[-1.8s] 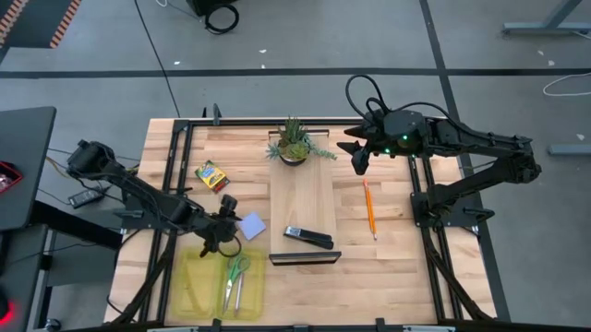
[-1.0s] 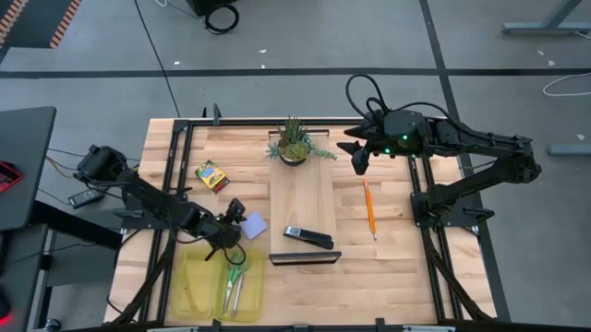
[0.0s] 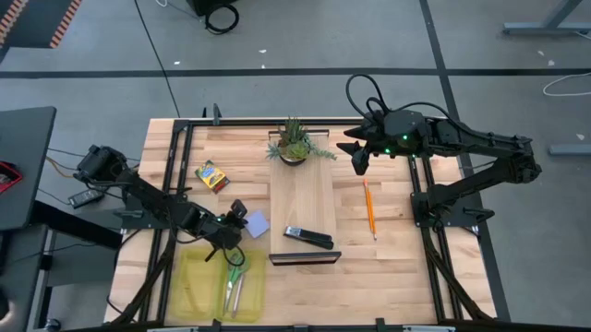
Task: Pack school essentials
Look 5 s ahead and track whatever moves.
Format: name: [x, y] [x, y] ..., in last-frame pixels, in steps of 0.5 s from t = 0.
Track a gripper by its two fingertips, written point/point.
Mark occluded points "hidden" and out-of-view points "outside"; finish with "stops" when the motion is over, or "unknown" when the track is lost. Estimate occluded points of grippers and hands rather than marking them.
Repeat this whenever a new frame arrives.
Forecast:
robot's left gripper: [248, 222]/[245, 226] [250, 222]/[248, 225] [250, 222]/[247, 227] [251, 220]/[246, 227] [255, 221]/[250, 228] [254, 224]/[251, 227] [256, 221]/[254, 224] [258, 220]/[254, 225] [259, 218]/[256, 223] stops

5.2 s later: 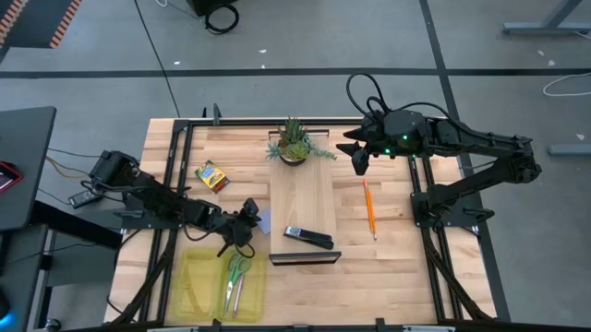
purple sticky note pad: [263, 220] [261, 220] [259, 220] [256, 219] [256, 220] [255, 224] [250, 237] [245, 258] [239, 279] stops
robot's left gripper: [261, 219]/[257, 224] [263, 208]/[262, 214] [264, 214]/[263, 218] [264, 219]/[263, 219] [260, 213]/[260, 213] [249, 209]/[249, 210] [239, 227]/[239, 228] [228, 261]/[228, 261] [227, 284]/[227, 284] [224, 282]/[224, 282] [228, 265]/[228, 266]

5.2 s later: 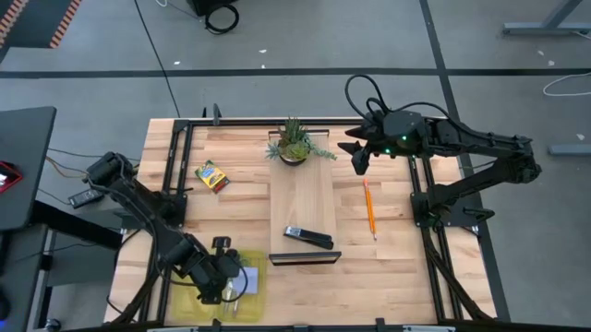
yellow crayon box: [212, 176] [212, 176] [212, 176] [212, 176] hidden hidden hidden hidden hidden [232, 213] [232, 217]
small red eraser: [219, 185] [219, 185] [219, 185] hidden hidden hidden hidden hidden hidden [232, 225] [229, 231]
robot's left gripper: [233, 274]/[233, 276] [235, 275]/[233, 288] [230, 253]/[230, 260] [210, 216]/[214, 221] [212, 186]/[218, 198] [218, 186]/[224, 195] [209, 184]/[219, 187] [211, 173]/[221, 173] [220, 186]/[230, 186] [234, 213]/[240, 218] [226, 212]/[232, 217]

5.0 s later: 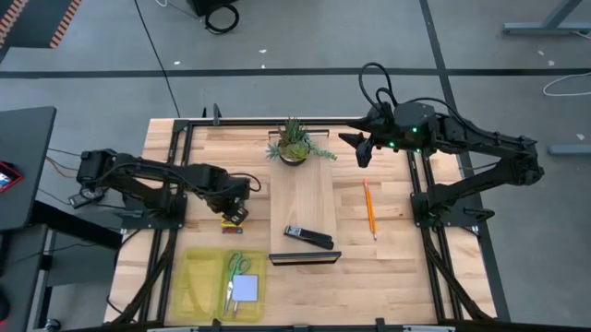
yellow crayon box: [232, 217] [232, 217] [232, 217] [232, 217] [232, 217] [232, 218] [235, 219] [240, 233] [241, 275] [235, 277] [234, 275]
robot's left gripper: [226, 212]/[232, 217] [218, 209]/[239, 215] [221, 212]/[243, 215] [221, 212]/[244, 213] [222, 217]/[243, 218] [225, 217]/[241, 219] [228, 212]/[245, 215] [234, 228]/[252, 230] [234, 269]/[252, 269] [228, 272]/[246, 272] [219, 272]/[243, 273]

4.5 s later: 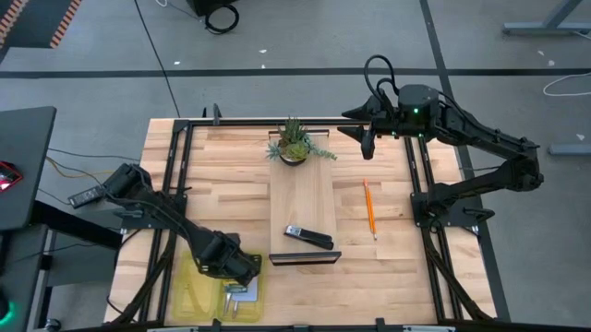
robot's left gripper: [228, 272]/[246, 272] [219, 272]/[243, 273] [219, 256]/[243, 258] [217, 224]/[236, 237] [219, 221]/[223, 239] [225, 228]/[225, 243] [230, 229]/[227, 241] [230, 230]/[227, 241] [229, 234]/[227, 240] [229, 235]/[228, 238] [239, 238]/[238, 242]

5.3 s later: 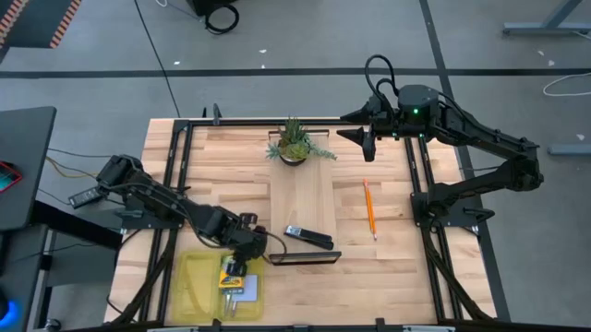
robot's left gripper: [254, 249]/[253, 254] [253, 258]/[252, 262] [253, 255]/[251, 267] [249, 253]/[246, 265] [238, 236]/[237, 243] [242, 218]/[242, 221] [236, 209]/[236, 210] [223, 196]/[223, 197] [215, 177]/[216, 179] stops
robot's right gripper: [337, 132]/[340, 120] [337, 133]/[340, 120] [337, 133]/[340, 120] [338, 133]/[340, 121] [346, 147]/[349, 135] [352, 162]/[358, 153] [359, 179]/[368, 173] [364, 178]/[373, 174] [366, 185]/[373, 182] [361, 182]/[367, 180] [362, 183]/[366, 182]

